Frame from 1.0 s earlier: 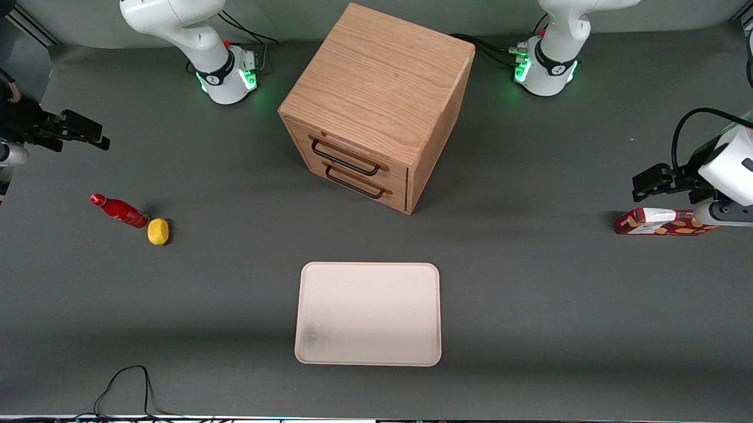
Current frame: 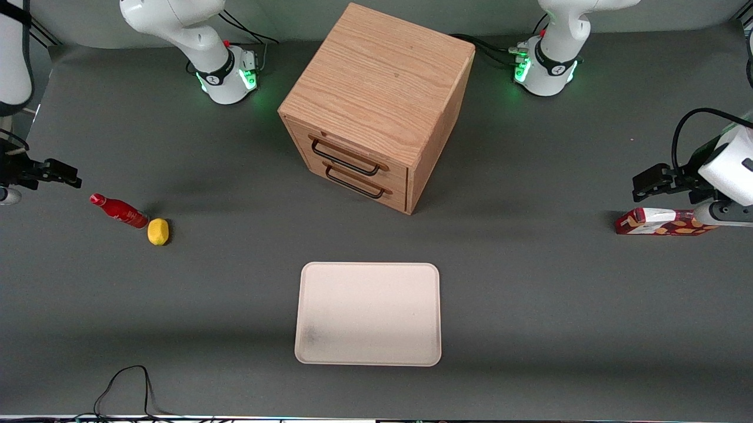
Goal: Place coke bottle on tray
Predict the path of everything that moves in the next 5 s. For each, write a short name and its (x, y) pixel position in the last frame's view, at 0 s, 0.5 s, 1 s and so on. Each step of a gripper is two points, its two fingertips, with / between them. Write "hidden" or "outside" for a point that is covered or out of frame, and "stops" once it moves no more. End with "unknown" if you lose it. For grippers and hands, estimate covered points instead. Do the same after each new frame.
red coke bottle: (121, 211) (121, 211) (121, 211) (121, 211) (125, 211) (111, 217) (101, 220) (165, 256) (254, 302) (295, 324) (302, 328)
gripper: (40, 186)/(80, 184) (75, 200)/(109, 197) (87, 208)/(119, 204) (93, 206)/(121, 203) (107, 205)/(118, 204) (93, 210)/(105, 208) (62, 213)/(78, 208) (125, 240)/(142, 235) (236, 296)/(251, 292) (281, 319)/(294, 315) (285, 323)/(298, 319)

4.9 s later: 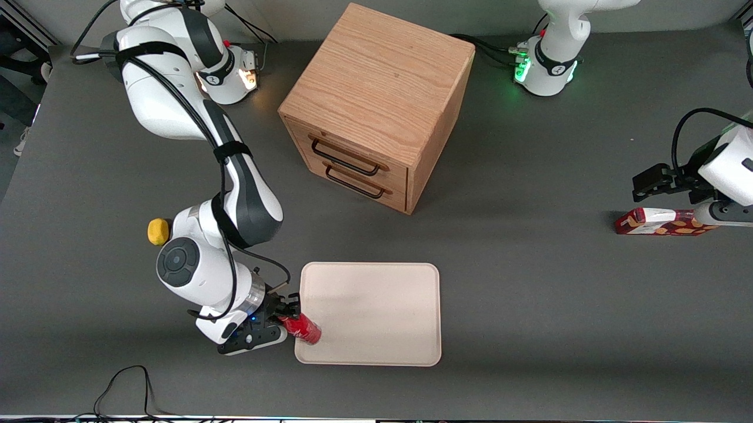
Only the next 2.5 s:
red coke bottle: (301, 327) (304, 334) (307, 340) stops
gripper: (284, 321)/(297, 317) (286, 329)/(300, 325) (273, 332)/(308, 323) (268, 327)/(304, 319) (188, 253)/(226, 247) (95, 169)/(138, 168)

